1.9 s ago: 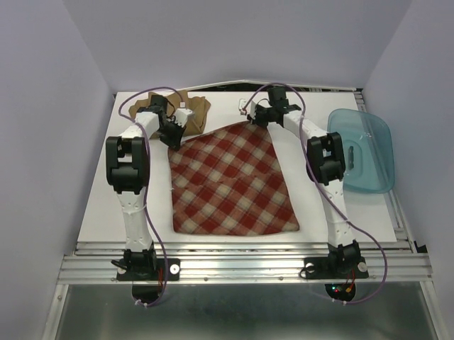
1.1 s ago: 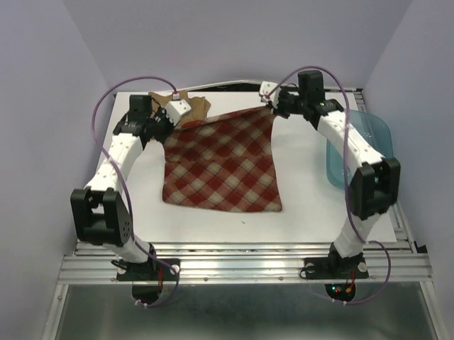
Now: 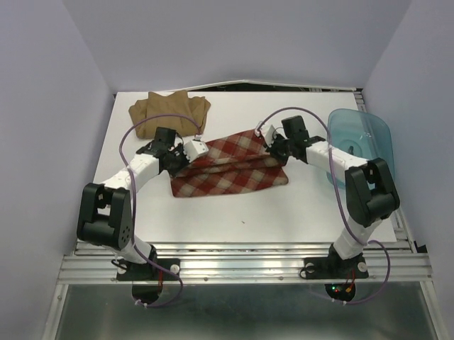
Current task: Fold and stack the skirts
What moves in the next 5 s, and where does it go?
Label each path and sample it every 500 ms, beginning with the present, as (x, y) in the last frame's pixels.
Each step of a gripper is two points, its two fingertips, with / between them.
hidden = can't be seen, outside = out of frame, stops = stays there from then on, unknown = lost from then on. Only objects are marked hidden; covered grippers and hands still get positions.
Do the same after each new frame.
red plaid skirt: (230, 166) (228, 169) (228, 169) (228, 167) (227, 164) (226, 166) (228, 163) (228, 163) (228, 163) (237, 177) (240, 181)
robot's left gripper: (181, 167)/(181, 168) (179, 178)/(181, 183) (181, 163)/(191, 182) (181, 191)/(182, 192) (196, 198)/(196, 198) (244, 177)/(247, 191) (200, 197)/(200, 215) (204, 192)/(203, 201) (212, 192)/(212, 194) (215, 213)/(214, 215) (229, 200)/(228, 202)
robot's right gripper: (273, 154)/(273, 154) (275, 170)/(275, 170) (267, 167)/(276, 153) (269, 183)/(273, 179) (263, 154)/(268, 150) (258, 145)/(271, 135) (231, 154)/(239, 149) (230, 178)/(236, 175) (231, 178)/(236, 175) (236, 132)/(247, 126) (236, 154)/(239, 152)

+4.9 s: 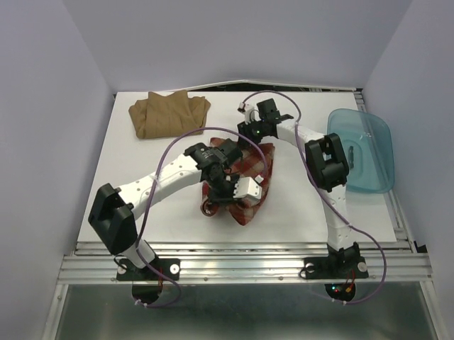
red plaid skirt: (240, 178) (239, 191) (239, 197) (238, 197) (238, 197) (238, 197) (242, 179) stops
robot's left gripper: (225, 204)/(225, 206) (231, 182)/(231, 184) (233, 169)/(233, 181) (216, 142)/(222, 159) (204, 169)/(210, 174) (219, 183)/(222, 184) (214, 151)/(222, 154) (169, 116)/(192, 120) (163, 156)/(184, 154) (167, 165)/(187, 161) (182, 176)/(198, 172)
robot's right gripper: (237, 150)/(241, 147) (232, 176)/(234, 174) (231, 181)/(234, 178) (228, 159)/(236, 153) (244, 157)/(250, 151) (250, 186)/(254, 183) (254, 175)/(261, 173) (225, 131)/(236, 128) (213, 159)/(222, 156) (211, 160)/(219, 157) (213, 160)/(213, 160)

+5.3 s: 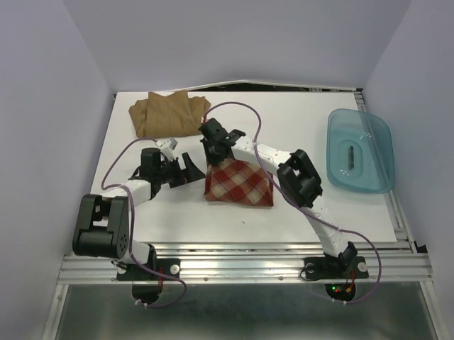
red plaid skirt: (240, 178) (239, 177) (238, 172) (240, 166) (233, 140) (228, 129) (219, 119) (210, 107) (206, 101) (197, 97) (181, 102)
robot's left gripper: (190, 179)/(204, 175) (204, 182)/(216, 177) (211, 181)/(219, 175) (217, 172)/(219, 171) (212, 141)/(213, 141) (206, 133)/(208, 133) (199, 110)/(201, 110) (193, 99)/(195, 99) (189, 95)/(191, 95) (180, 87)/(182, 88) (159, 96)/(161, 96)
robot's right gripper: (212, 160)/(212, 160) (211, 157)/(211, 157) (214, 147)/(214, 147) (217, 142)/(218, 142) (250, 114)/(270, 118) (256, 142)/(271, 150) (254, 136)/(269, 144) stops

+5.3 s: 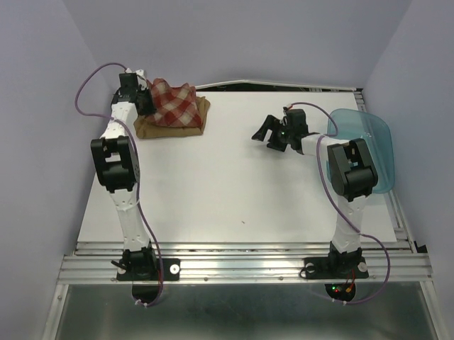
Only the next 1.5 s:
robot's left gripper: (154, 110)/(156, 110) (143, 117)/(156, 114) (105, 63)/(131, 63) (145, 133)/(166, 139)
robot's right gripper: (252, 138)/(266, 145) (253, 139)/(267, 145) (268, 124)/(286, 127) (292, 146)/(313, 142)

